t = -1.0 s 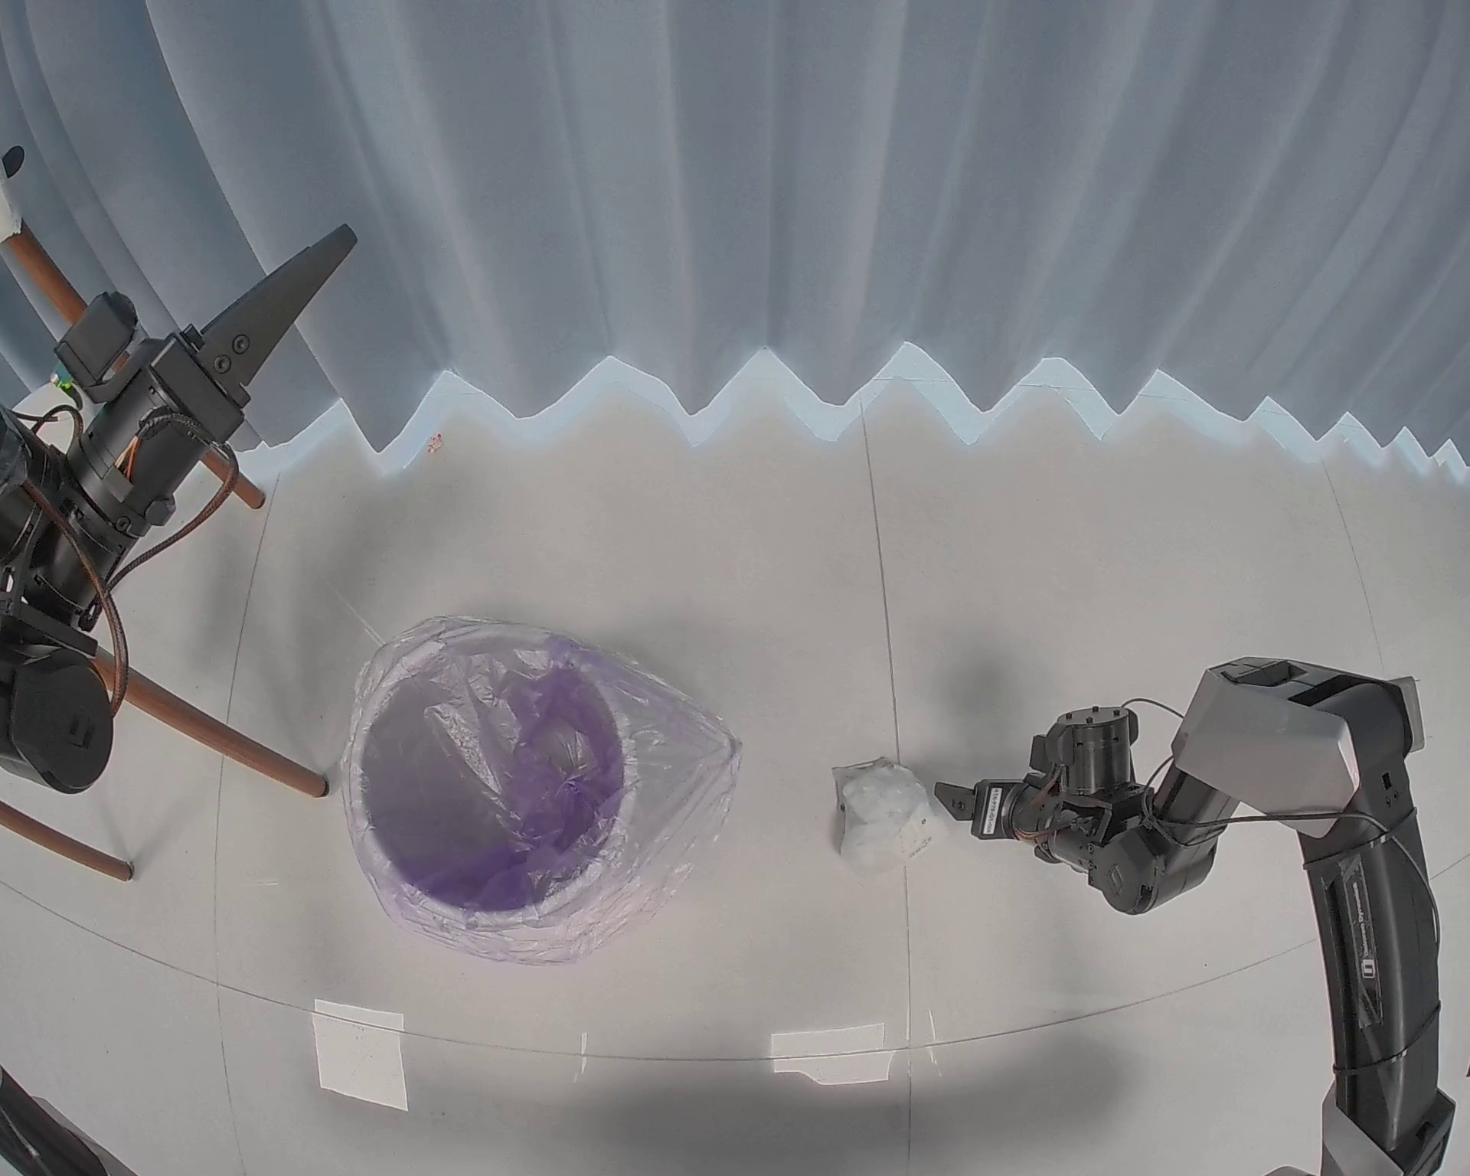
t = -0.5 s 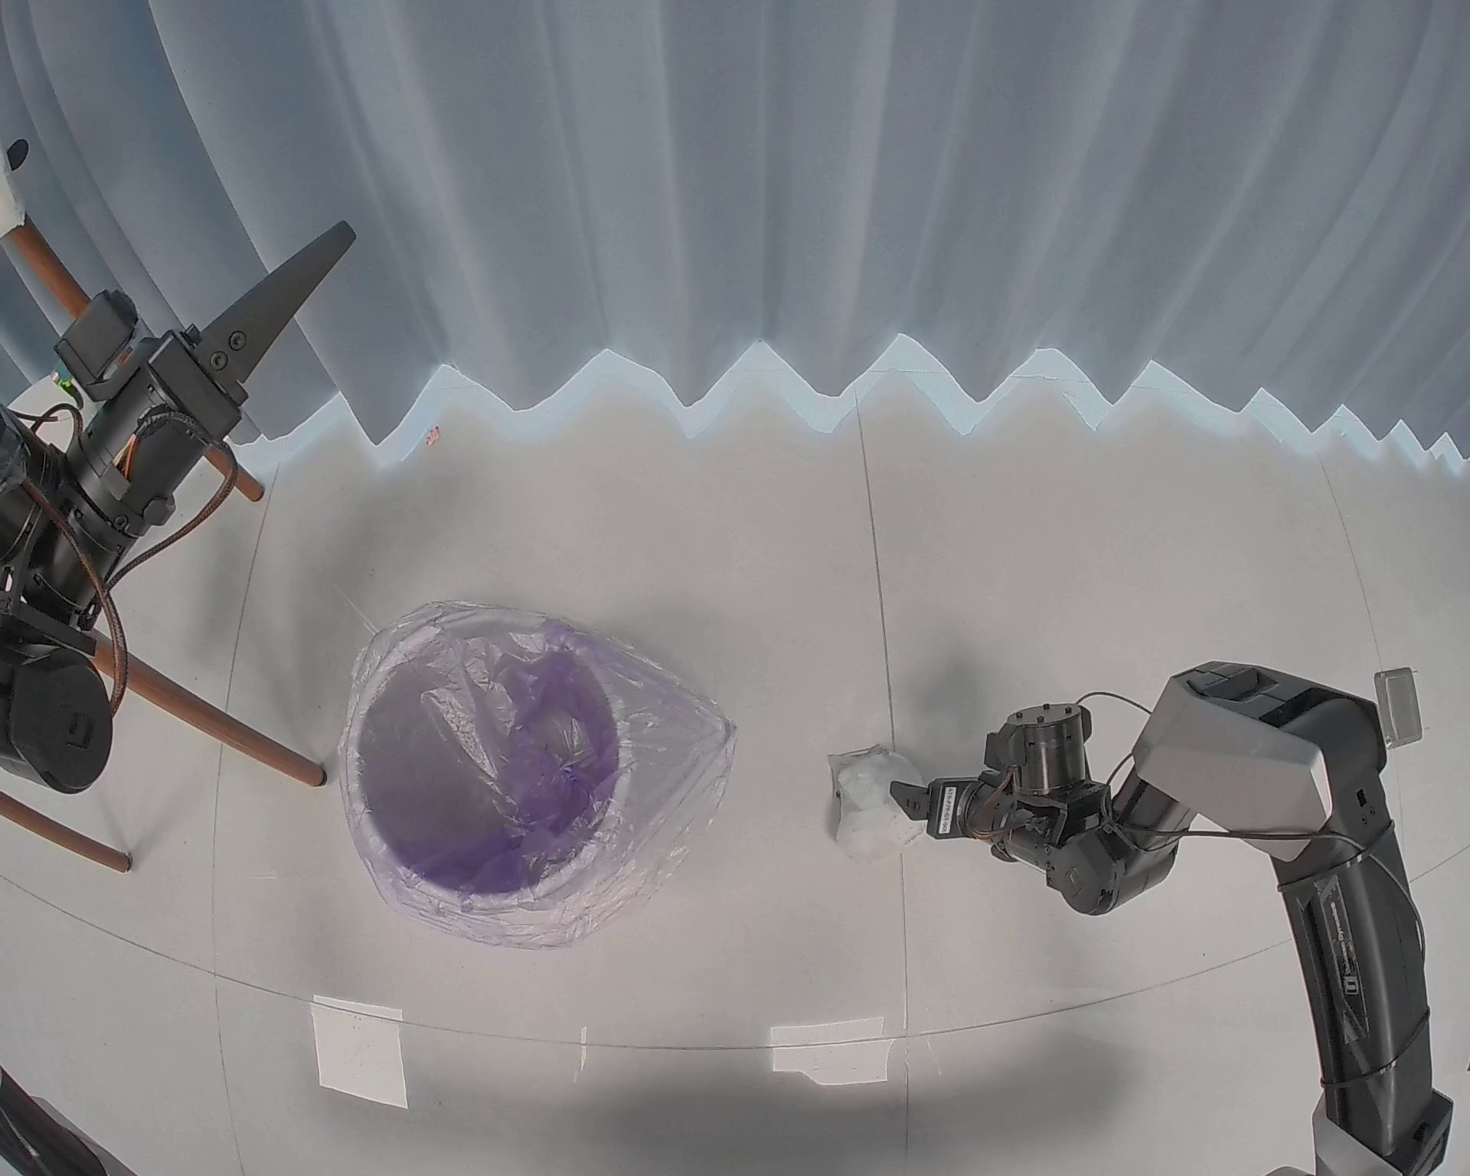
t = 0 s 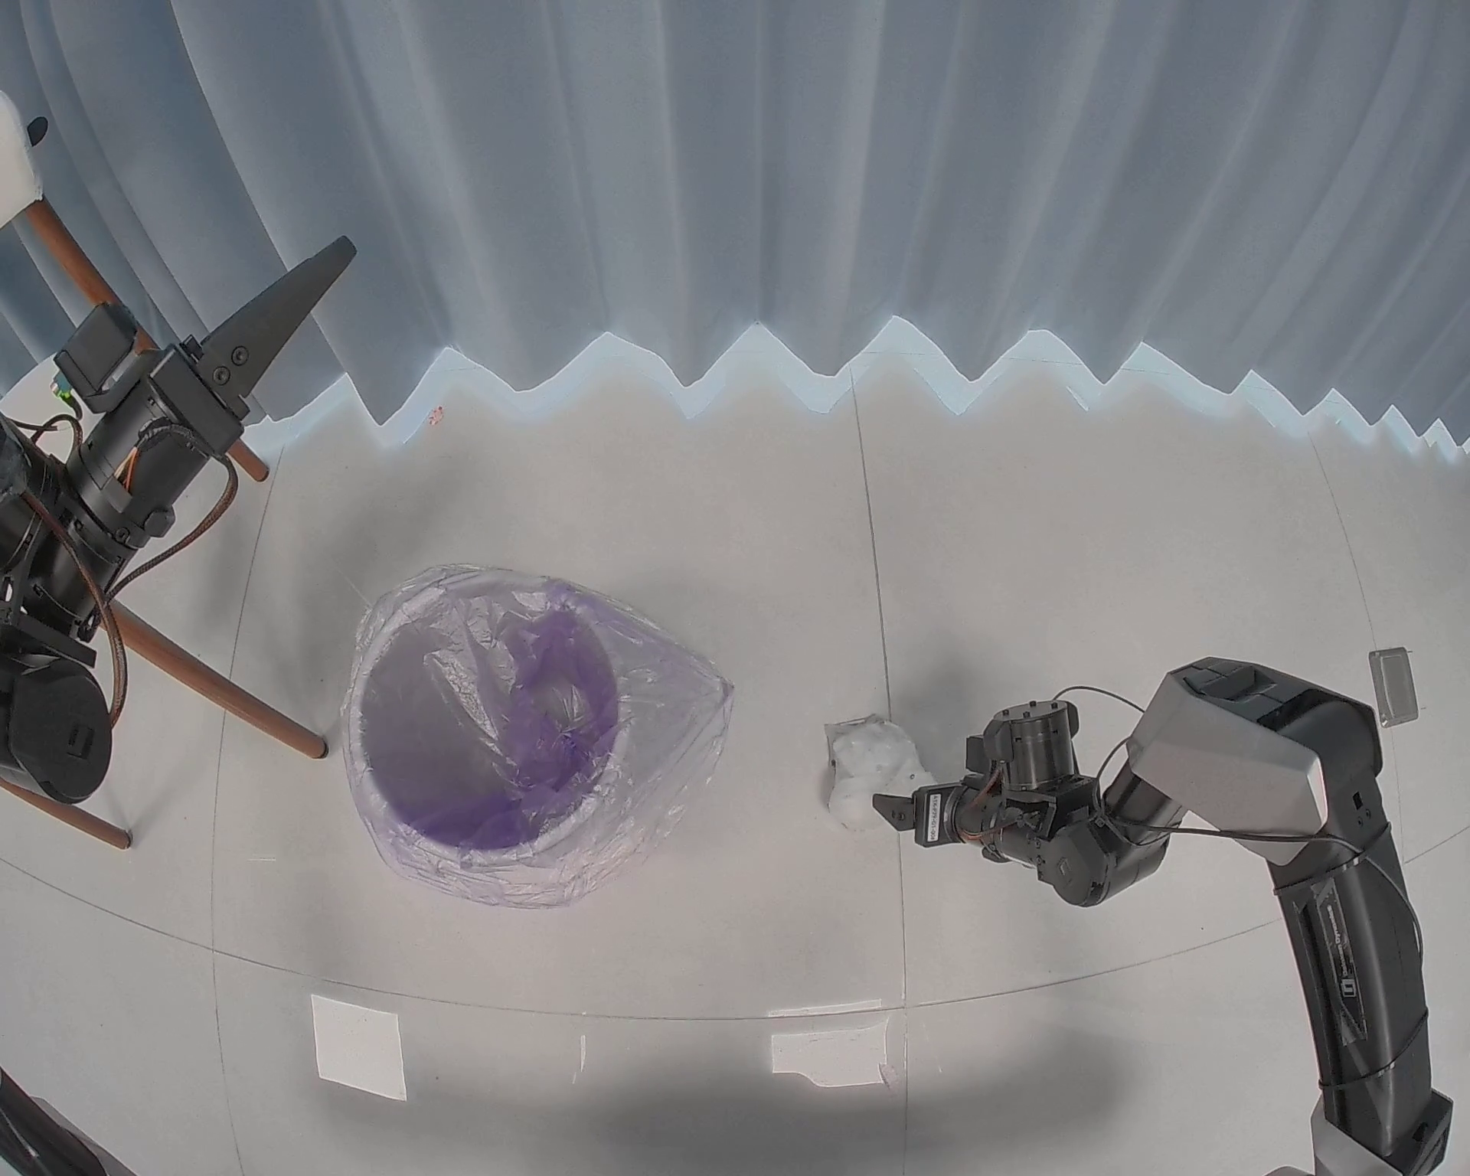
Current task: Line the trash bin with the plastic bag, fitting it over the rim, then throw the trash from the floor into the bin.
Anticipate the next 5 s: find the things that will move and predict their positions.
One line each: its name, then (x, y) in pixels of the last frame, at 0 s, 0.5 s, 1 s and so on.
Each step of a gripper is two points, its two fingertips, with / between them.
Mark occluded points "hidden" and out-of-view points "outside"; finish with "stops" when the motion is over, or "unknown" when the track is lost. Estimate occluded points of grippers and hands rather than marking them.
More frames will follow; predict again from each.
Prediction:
crumpled white wrapper: (875, 772) (875, 769) (871, 764) (861, 748) (855, 719) (735, 666) (654, 655) (636, 746) (632, 836) stops
robot's left gripper: (303, 267)/(336, 250) (304, 273)/(340, 260) (308, 289)/(344, 279) (310, 290)/(347, 281) (314, 297)/(352, 290) (312, 299)/(351, 291) (314, 298)/(352, 291) (316, 302)/(355, 296) (317, 301)/(356, 296) (294, 254)/(317, 251) (55, 421)/outside
robot's right gripper: (881, 800)/(963, 789) (862, 784)/(942, 773) (896, 775)/(903, 774) (908, 787)/(914, 787) (886, 724)/(893, 724) (769, 631)/(776, 631) (683, 640)/(692, 640) (638, 718)/(651, 718) (598, 669)/(709, 676) (991, 518)/(1097, 526) (1380, 592)/(1446, 590)

